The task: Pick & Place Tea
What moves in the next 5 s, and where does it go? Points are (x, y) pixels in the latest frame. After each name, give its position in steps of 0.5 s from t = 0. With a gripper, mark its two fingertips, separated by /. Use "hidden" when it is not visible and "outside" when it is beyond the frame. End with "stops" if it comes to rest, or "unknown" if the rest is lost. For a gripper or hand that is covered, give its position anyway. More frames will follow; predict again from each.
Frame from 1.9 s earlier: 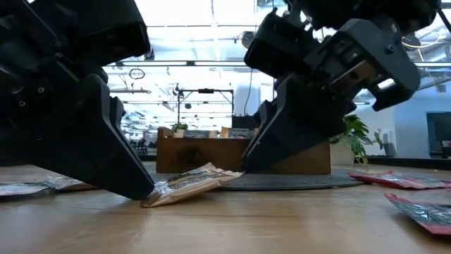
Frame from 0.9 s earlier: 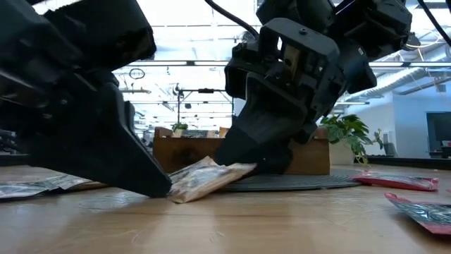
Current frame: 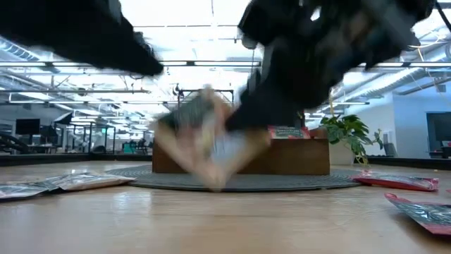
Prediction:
tan tea packet: (210, 138) (265, 4) (261, 12) (245, 23) (238, 24) (235, 21) (230, 26) (227, 31) (225, 35) (220, 45) (209, 64)
robot's left gripper: (173, 87)/(170, 85) outside (201, 33)/(206, 17) (220, 42)/(224, 18) (208, 38)/(212, 23) (212, 39)/(215, 31) (211, 42)/(211, 42) (208, 50)/(208, 50) (209, 51)/(209, 51) (196, 60)/(196, 57) (103, 120)/(78, 118)
robot's right gripper: (226, 129)/(226, 129) outside (277, 3)/(277, 3) (249, 35)/(249, 35) (247, 35)/(247, 35) (249, 26)/(249, 26) (252, 40)/(250, 42) outside/(238, 10) (235, 0)/(231, 9) (231, 8)/(231, 8) (209, 42)/(209, 42)

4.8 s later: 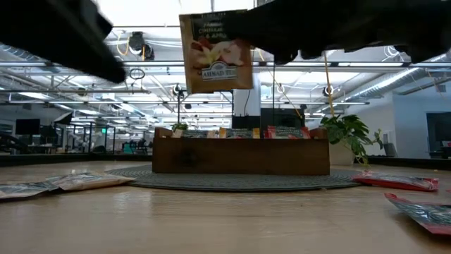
tan tea packet: (217, 52) (197, 82) (190, 109) (191, 125) (191, 135) (190, 144) stops
red tea packet: (395, 181) (395, 181) (395, 181) (395, 181) (395, 181) (395, 181) (395, 181) (395, 181) (395, 181) (395, 181) (384, 179)
robot's left gripper: (140, 93)/(124, 89) (73, 124)/(69, 124) (77, 120)/(74, 120) (97, 119)/(96, 119) (108, 119)/(107, 119) (111, 115)/(107, 115) (159, 61)/(158, 60) (352, 125)/(353, 124) (373, 125)/(374, 125) (368, 125)/(369, 125) (357, 133)/(358, 133)
robot's right gripper: (222, 30)/(222, 30) (199, 61)/(199, 61) (196, 92)/(196, 92) (198, 108)/(198, 108) (200, 120)/(201, 120) (202, 104)/(208, 107) outside outside (429, 113)/(429, 113) (378, 142)/(378, 142) (406, 173)/(406, 173)

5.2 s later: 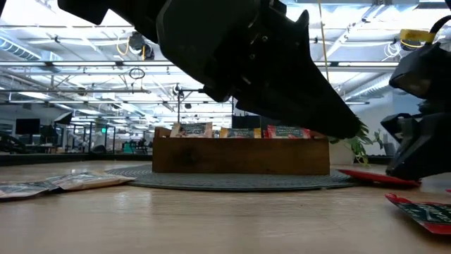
red tea packet: (379, 178) (381, 186) (382, 192) (381, 190) (386, 188) (395, 188) (399, 188) (393, 173) (371, 137) (349, 101) (310, 86)
robot's left gripper: (356, 133)/(357, 133) (352, 139)/(353, 140) (369, 156)/(370, 157) (374, 181)/(376, 182) (355, 200)/(356, 201) (354, 232)/(356, 233) (357, 231)/(358, 232) (360, 229)/(361, 230) (364, 221)/(365, 222) (358, 168)/(359, 169) (254, 166)/(253, 167)
robot's right gripper: (391, 174)/(391, 174) (390, 185)/(390, 185) (370, 156)/(370, 156) (398, 142)/(397, 142) (415, 126)/(396, 130) (426, 142)/(409, 157) (415, 159)/(409, 176) (419, 179)/(412, 194) (417, 181)/(415, 183) (403, 135)/(403, 135) (316, 72)/(316, 72)

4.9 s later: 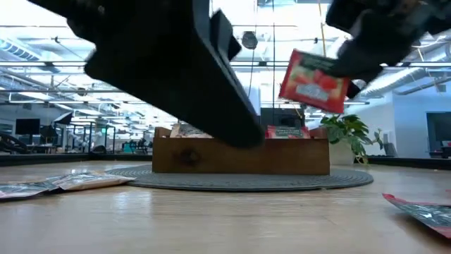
red tea packet: (316, 81) (290, 103) (289, 126) (289, 129) (290, 133) stops
robot's left gripper: (269, 161)/(269, 161) (240, 170)/(239, 171) (230, 170)/(229, 171) (233, 167)/(232, 168) (234, 166)/(234, 167) (233, 166)/(232, 166) (228, 165)/(227, 166) stops
robot's right gripper: (328, 70)/(328, 70) (298, 88)/(298, 88) (299, 117)/(299, 117) (303, 92)/(303, 92) (307, 119)/(307, 119) (301, 129)/(300, 129) (300, 128)/(295, 127) (289, 108)/(284, 108) (284, 109)/(281, 108) (291, 122)/(287, 120) (290, 121)/(289, 121)

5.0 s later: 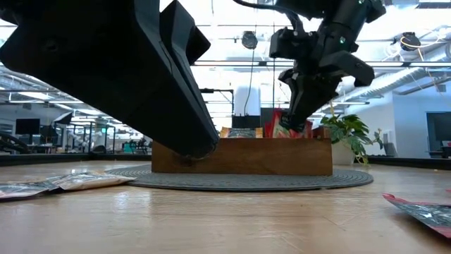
red tea packet: (290, 136) (296, 133) (290, 145) stops
tan tea packet: (88, 181) (88, 181) (88, 181) (88, 181) (88, 181) (88, 181) (88, 181) (88, 181) (88, 181) (89, 181) (107, 189)
tan and dark tea packet: (16, 190) (16, 190) (16, 190) (16, 190) (16, 190) (16, 190) (16, 190) (6, 192) stops
robot's left gripper: (227, 166)/(226, 167) (229, 164)/(228, 165) (226, 165)/(225, 166) (220, 168)/(219, 169) (118, 78)/(115, 78) outside (4, 201)/(2, 202) outside (97, 190)/(96, 191) (95, 177)/(95, 177) (123, 232)/(122, 233)
robot's right gripper: (290, 121)/(289, 121) (296, 118)/(296, 118) (292, 133)/(290, 133) (295, 127)/(289, 126) (286, 59)/(280, 65) (269, 25)/(263, 29) (259, 70)/(259, 70) (263, 79)/(263, 79) (285, 74)/(284, 74) stops

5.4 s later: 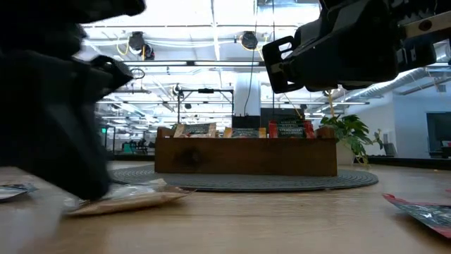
tan tea packet: (125, 198) (122, 198) (126, 198) (130, 198) (132, 198) (127, 193) (146, 187) (156, 186) (163, 185) (172, 183) (179, 176)
robot's left gripper: (108, 221)/(106, 222) (65, 202)/(63, 203) (83, 214)/(82, 215) (115, 199)/(114, 200) (142, 156)/(141, 157) (117, 211)/(116, 213) (113, 239)/(112, 240) (112, 246)/(111, 248) (128, 240)/(127, 242) (126, 235)/(125, 236) (68, 156)/(65, 157)
robot's right gripper: (283, 72)/(282, 72) (251, 115)/(251, 115) (200, 199)/(200, 199) (207, 202)/(207, 202) (206, 158)/(206, 158) (207, 172)/(205, 174) (202, 158)/(201, 168) (205, 163)/(207, 175) (188, 170)/(191, 182) (196, 184)/(196, 185) (181, 95)/(181, 95)

